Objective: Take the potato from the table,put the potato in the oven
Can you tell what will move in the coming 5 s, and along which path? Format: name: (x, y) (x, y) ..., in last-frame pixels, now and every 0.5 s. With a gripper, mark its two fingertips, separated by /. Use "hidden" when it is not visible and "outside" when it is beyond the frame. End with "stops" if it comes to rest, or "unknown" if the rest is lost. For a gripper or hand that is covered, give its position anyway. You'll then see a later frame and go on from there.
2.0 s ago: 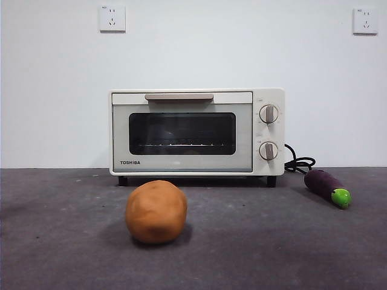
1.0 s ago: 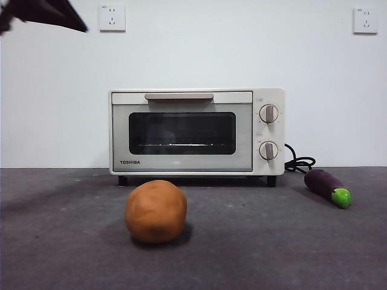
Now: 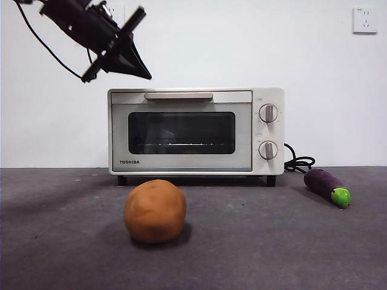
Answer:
oven door with glass window: (182, 132) (182, 132) (182, 132) (181, 132) (181, 132) (180, 134) (177, 152) (176, 164) (175, 173) (175, 176) (175, 176)
left gripper: (149, 79)/(152, 77) (156, 93)/(158, 91) (158, 94)/(161, 92) (165, 95)/(167, 94) (164, 99)/(166, 97) (165, 105)/(167, 104) (169, 157)/(172, 156) (172, 169)/(176, 168) (176, 156)/(179, 156) outside outside

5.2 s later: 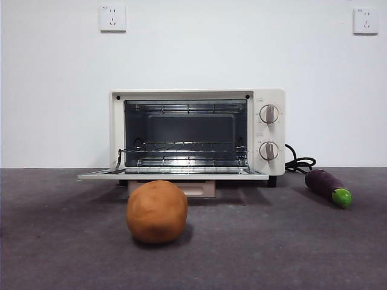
orange-brown potato: (156, 212) (156, 212) (156, 212) (157, 212) (157, 152) (160, 80) (175, 94) (181, 125) (187, 133) (194, 132) (190, 134)
right gripper: outside (126, 42)/(204, 95) (116, 164)/(198, 179) (115, 215)/(193, 217) (124, 164)/(187, 166) (134, 89)/(183, 94) (154, 102)/(193, 104) (163, 132)/(197, 134) (170, 139)/(202, 141) (174, 139)/(210, 142) (168, 128)/(214, 131)

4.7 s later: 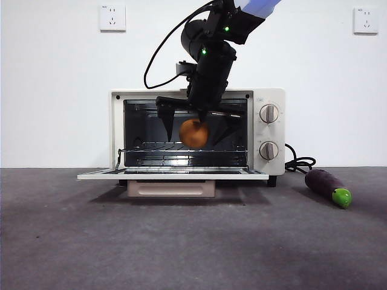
oven door with glass window: (175, 176) (175, 176) (175, 176) (175, 176) (175, 176) (175, 176) (175, 176) (175, 176) (175, 176) (175, 174) (177, 162)
left gripper: outside outside outside outside outside (45, 97)/(50, 94) (48, 159)/(51, 156) (62, 179)/(65, 176) (77, 188)/(80, 186) (83, 191)/(86, 188) (93, 178)/(95, 176)
right gripper: (169, 142)/(213, 146) (167, 119)/(214, 122) (162, 68)/(174, 69) outside outside outside outside outside outside outside outside

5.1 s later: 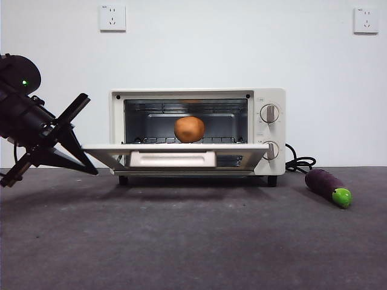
oven door with glass window: (177, 158) (179, 142) (180, 135) (182, 132) stops
left gripper: (96, 175)/(98, 172) (112, 150)/(114, 148) (117, 129)/(119, 126) (113, 114)/(115, 112) (115, 88)/(117, 86) (119, 49)/(121, 47) outside outside outside outside outside

